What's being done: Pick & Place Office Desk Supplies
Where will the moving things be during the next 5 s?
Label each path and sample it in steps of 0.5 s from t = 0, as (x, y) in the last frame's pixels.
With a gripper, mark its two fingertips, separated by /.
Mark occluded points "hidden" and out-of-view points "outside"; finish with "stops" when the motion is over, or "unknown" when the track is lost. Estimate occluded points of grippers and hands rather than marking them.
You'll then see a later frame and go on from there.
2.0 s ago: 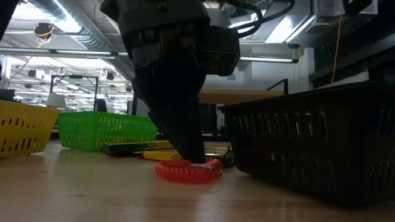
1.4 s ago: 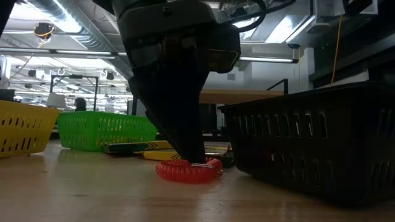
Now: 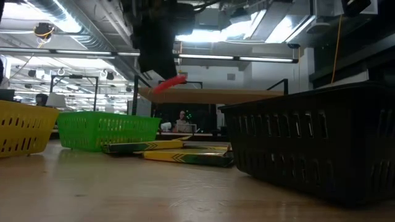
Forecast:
left gripper: (172, 80)/(168, 79) (148, 102)/(143, 101) (124, 124)/(118, 123) (129, 83)/(122, 81) (141, 26)/(133, 23) (139, 1)/(131, 0) outside outside outside (77, 1)/(63, 0) (75, 4)/(59, 0)
right gripper: outside outside outside outside (260, 35)/(257, 16) (237, 51)/(230, 34) (206, 77)/(194, 63) (193, 98)/(178, 87) (193, 116)/(173, 106) (190, 132)/(168, 122) (185, 145)/(162, 134)

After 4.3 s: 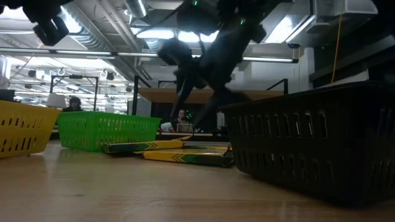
yellow and green crayon box: (144, 146) (144, 146) (142, 146) (135, 145) (121, 89) (182, 84) (238, 79) (286, 76) (333, 78) (351, 101) (328, 148)
left gripper: (77, 0)/(65, 0) (76, 3)/(61, 0) (67, 5)/(52, 0) (48, 5)/(37, 0) (45, 1)/(34, 0) stops
right gripper: (193, 127)/(171, 118) (187, 140)/(164, 129) (178, 145)/(160, 137) (164, 139)/(158, 138) (158, 86)/(151, 83) (202, 75)/(197, 75) (251, 67)/(246, 69) (292, 66)/(286, 70) (330, 73)/(323, 77) (353, 89)/(345, 91) (342, 105)/(333, 97)

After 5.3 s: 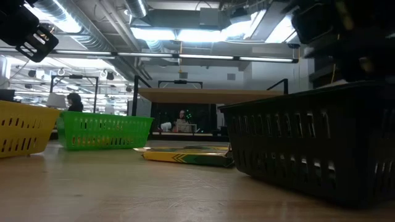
left gripper: (44, 1)/(34, 0) (44, 1)/(34, 0) (44, 1)/(34, 0) (44, 1)/(34, 0) (44, 1)/(34, 0) (45, 0)/(34, 0) (56, 0)/(45, 0) (97, 6)/(88, 2) (115, 28)/(114, 10) (132, 51)/(139, 18) (138, 125)/(162, 104)
right gripper: (312, 77)/(305, 54) (258, 78)/(242, 54) (196, 76)/(187, 52) (187, 107)/(180, 96) (180, 133)/(175, 131) (176, 128)/(168, 122) (157, 97)/(141, 75) outside outside outside outside

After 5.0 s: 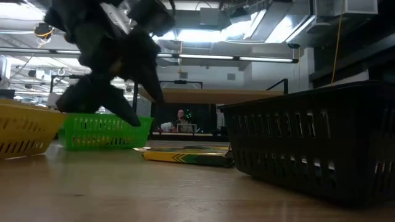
left gripper: (138, 125)/(162, 104) (147, 126)/(173, 111) (125, 138)/(149, 125) (133, 143)/(158, 129) (133, 145)/(160, 131) (122, 141)/(149, 130) (126, 152)/(154, 143) (139, 130)/(167, 121) (153, 107)/(179, 99) (162, 92)/(188, 83) (152, 105)/(182, 97)

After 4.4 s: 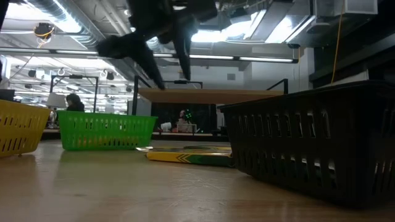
yellow and green crayon box: (321, 157) (321, 157) (321, 157) (321, 157) (321, 157) (323, 158) (330, 162) (335, 164) stops
yellow and green crayon box: (189, 156) (191, 156) (192, 156) (193, 157) (195, 157) (210, 154) (226, 151) (236, 137) (243, 77) (306, 15) (350, 20)
yellow and green crayon box: (213, 149) (214, 149) (214, 149) (215, 149) (215, 149) (222, 149) (230, 149) (236, 149) stops
black plastic basket: (316, 142) (316, 142) (316, 142) (316, 142) (316, 142) (318, 142) (322, 143) (325, 143) stops
left gripper: (164, 89)/(189, 81) (154, 102)/(183, 94) (144, 115)/(177, 107) (134, 128)/(171, 120) (130, 154)/(167, 147) (161, 152)/(189, 146) (189, 145)/(204, 142) (213, 123)/(217, 122) (222, 55)/(226, 55) outside outside

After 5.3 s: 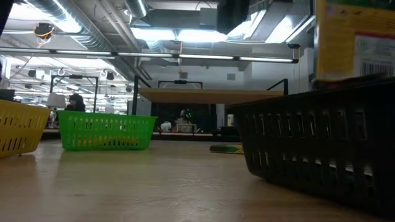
yellow and green crayon box: (359, 26) (338, 42) (330, 60) (331, 77) (331, 98) (330, 132) stops
left gripper: outside outside outside outside (296, 37)/(296, 6) (282, 71)/(296, 38) (286, 81)/(291, 70) (297, 83)/(300, 78) (309, 84)/(312, 79) (319, 88)/(323, 82) (320, 102)/(329, 93)

